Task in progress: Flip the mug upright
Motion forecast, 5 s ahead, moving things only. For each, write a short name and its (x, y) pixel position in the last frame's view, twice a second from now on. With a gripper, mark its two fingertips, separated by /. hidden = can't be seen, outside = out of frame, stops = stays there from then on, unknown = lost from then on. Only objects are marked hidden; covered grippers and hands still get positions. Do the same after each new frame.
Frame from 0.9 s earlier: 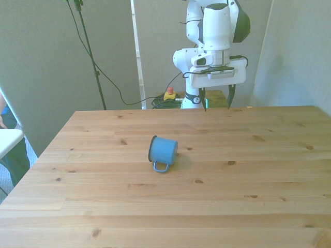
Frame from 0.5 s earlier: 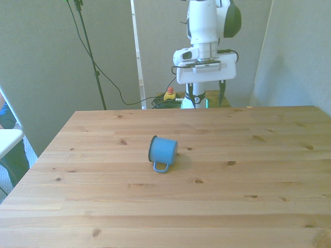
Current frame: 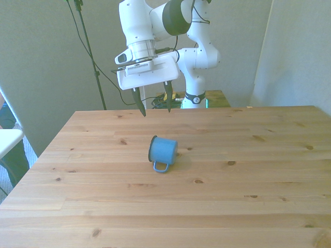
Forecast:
blue enamel mug: (163, 152) (163, 152) (163, 152) (163, 152) (163, 152) (163, 152) (160, 154) (158, 158) (159, 155) (153, 150) (139, 140)
gripper: (153, 110)/(176, 107) (135, 130)/(156, 123) (141, 148)/(161, 139) (154, 151)/(173, 140) (155, 149)/(172, 138) (157, 147)/(172, 137) (159, 143)/(164, 139) (162, 141)/(162, 141) (160, 136)/(160, 136) (153, 133)/(153, 133) (140, 116)/(140, 116)

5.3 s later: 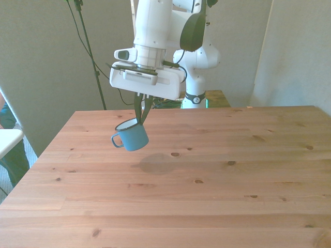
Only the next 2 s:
blue enamel mug: (131, 135) (124, 146) (124, 149) (124, 150) (122, 150)
gripper: (140, 122)/(140, 122) (133, 136)/(133, 136) (133, 142)/(133, 142) (134, 141)/(136, 142) (144, 121)/(157, 122)

